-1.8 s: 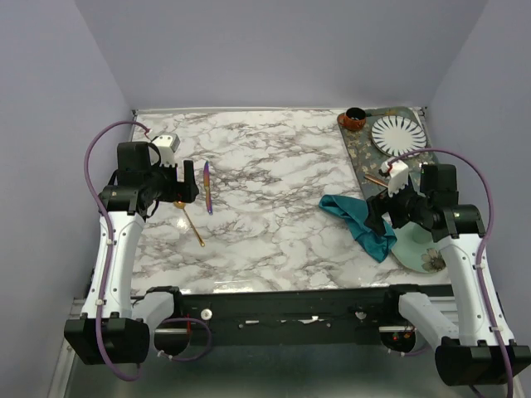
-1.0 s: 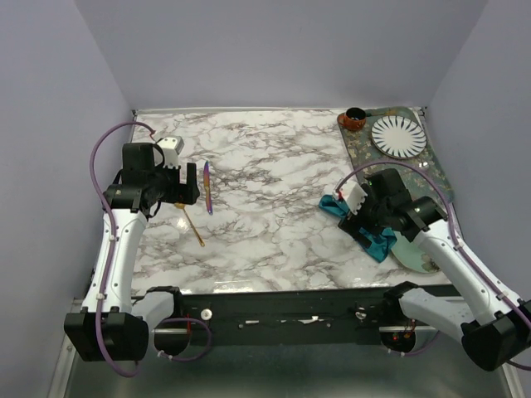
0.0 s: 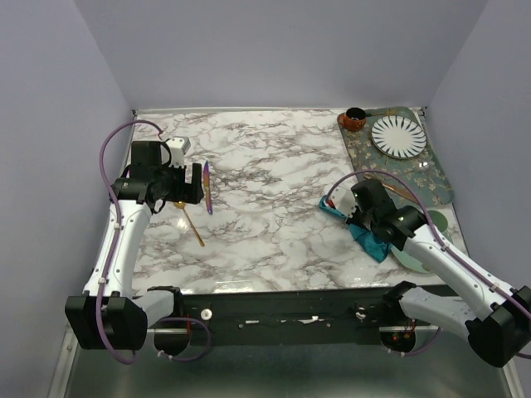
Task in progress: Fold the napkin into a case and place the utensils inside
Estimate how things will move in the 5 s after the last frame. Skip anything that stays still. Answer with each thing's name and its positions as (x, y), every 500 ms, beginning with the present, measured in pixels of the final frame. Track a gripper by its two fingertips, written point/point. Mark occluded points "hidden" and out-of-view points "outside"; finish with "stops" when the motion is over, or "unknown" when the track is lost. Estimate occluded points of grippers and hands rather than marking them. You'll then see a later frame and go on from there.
teal cloth napkin: (359, 225) (355, 218) (339, 211) (323, 209) (337, 227) (337, 234) (317, 240) (277, 249) stops
robot's left gripper: (176, 189)/(202, 194) (179, 182)/(205, 188) (194, 180)/(218, 190) (226, 193)/(239, 212) (293, 173)/(299, 195) (331, 194)/(333, 216) (279, 209)/(279, 209) (235, 225)/(240, 245) (237, 205)/(242, 218) (226, 221)/(229, 233) (250, 207)/(252, 225)
robot's right gripper: (371, 214)/(371, 214) (364, 197)/(364, 197) (347, 106)/(347, 106) (372, 189)/(372, 189) (404, 216)/(404, 216) (402, 224)/(402, 224) (386, 224)/(386, 224) (367, 217)/(367, 217) (373, 228)/(373, 228) stops

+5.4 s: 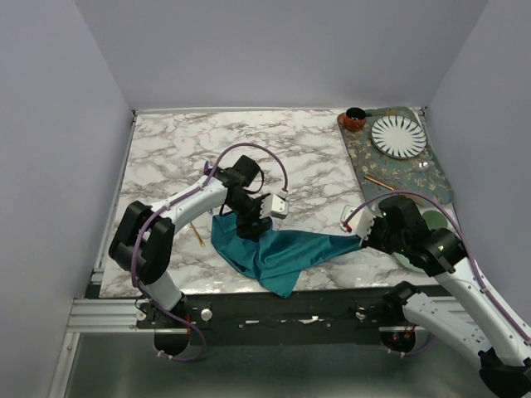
teal cloth napkin: (274, 250) (274, 250) (276, 253) (276, 252) (275, 250) (280, 236) (300, 191) (296, 160) (286, 105) (275, 97) (275, 158)
robot's left gripper: (260, 223)/(258, 241) (257, 231)/(256, 238) (249, 242)/(249, 244) (238, 245)/(237, 251) (231, 244)/(231, 246) (228, 211)/(228, 211) (201, 170)/(201, 170) (204, 95)/(204, 95) (188, 28)/(188, 28) (198, 110)/(198, 110) (206, 199)/(206, 199)
robot's right gripper: (373, 234)/(373, 234) (374, 236)/(374, 236) (374, 236)/(374, 236) (374, 236)/(374, 236) (374, 236)/(374, 236) (379, 216)/(379, 216) (413, 159)/(413, 159) (384, 79)/(384, 79) (382, 8)/(382, 8) (351, 84)/(351, 84) (349, 171)/(349, 171)

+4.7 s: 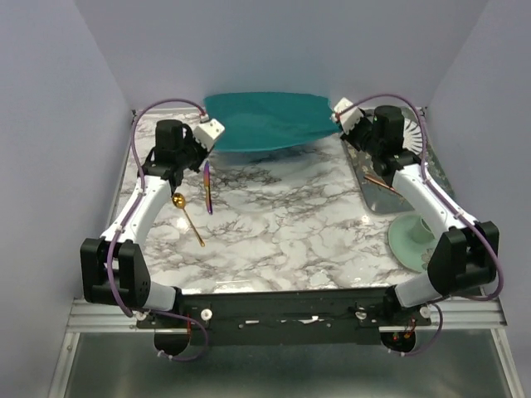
teal cloth napkin: (270, 121) (278, 177) (277, 198) (278, 200) (280, 202) (280, 202) (280, 202) (280, 203) (280, 204) (280, 213) (280, 222)
robot's left gripper: (204, 151)/(204, 151) (206, 217)/(206, 217) (211, 255)/(210, 264) (217, 231)/(219, 247) (203, 140)/(214, 146) (203, 129)/(215, 131) (206, 140)/(215, 141) (209, 144)/(211, 144) (219, 150)/(219, 150) (222, 199)/(222, 199) (204, 198)/(204, 198)
robot's right gripper: (348, 127)/(348, 127) (351, 194)/(351, 194) (356, 239)/(356, 232) (357, 243)/(358, 215) (337, 139)/(352, 128) (332, 138)/(342, 135) (332, 146)/(342, 142) (332, 146)/(342, 143) (333, 148)/(344, 145) (341, 148)/(355, 144) (342, 174)/(353, 170)

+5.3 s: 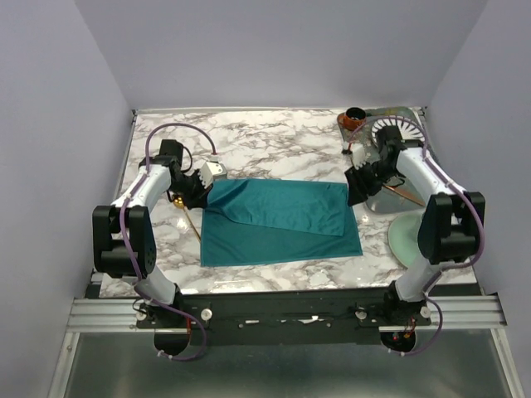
robot's left gripper: (207, 206)/(207, 206) (208, 208)/(208, 208) (208, 207)/(208, 207) (208, 208)/(208, 208) (207, 209)/(207, 209) (210, 256)/(210, 256) (208, 255)/(207, 260) (203, 237)/(203, 244) (212, 253)/(211, 262) (211, 261)/(209, 269) (208, 265)/(206, 269)
robot's right gripper: (348, 205)/(354, 200) (338, 231)/(341, 223) (336, 236)/(338, 227) (337, 233)/(339, 229) (343, 226)/(343, 226) (356, 241)/(356, 241) (357, 242)/(357, 242) (356, 245)/(357, 240) (360, 239)/(362, 234) stops

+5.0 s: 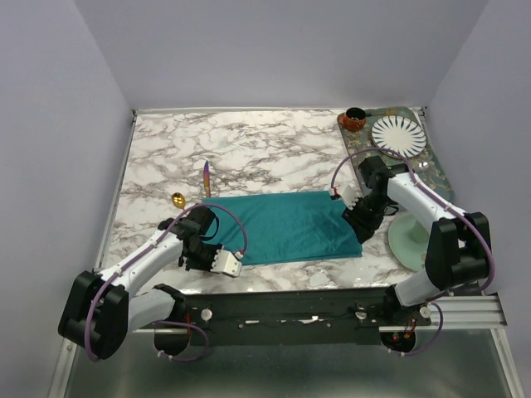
robot's left gripper: (208, 265)/(207, 269) (206, 264)/(206, 264) (205, 264)/(205, 264) (203, 258)/(203, 258) (201, 260)/(201, 260) (201, 261)/(201, 262) (216, 189)/(225, 218) (233, 158)/(252, 163) (258, 185)/(268, 178) (258, 198)/(266, 189) (258, 191)/(267, 183)
robot's right gripper: (360, 242)/(364, 235) (359, 241)/(363, 234) (359, 241)/(363, 235) (359, 241)/(363, 235) (359, 242)/(363, 235) (359, 242)/(363, 235) (341, 177)/(356, 160) (305, 140)/(315, 137) (274, 181)/(283, 190) (276, 190)/(285, 200) (270, 182)/(278, 193)

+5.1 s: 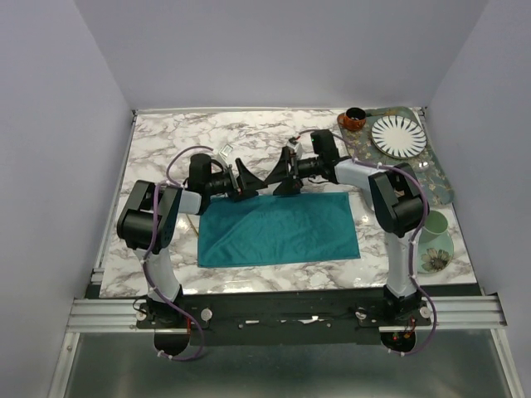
robot's left gripper: (257, 191)/(267, 184) (247, 198)/(256, 189) (242, 198)/(251, 191) (235, 198)/(243, 190) (228, 198)/(235, 191) (204, 182)/(213, 181) (187, 218)/(196, 216) (195, 243)/(203, 241) (196, 241)/(203, 239) (196, 240)/(202, 239) (194, 235)/(201, 234)
robot's right gripper: (265, 184)/(273, 194) (279, 188)/(286, 200) (316, 183)/(321, 197) (322, 184)/(328, 197) (322, 184)/(328, 197) (309, 184)/(321, 188) (324, 203)/(344, 206) (328, 203)/(348, 205) (329, 202)/(349, 205) stops

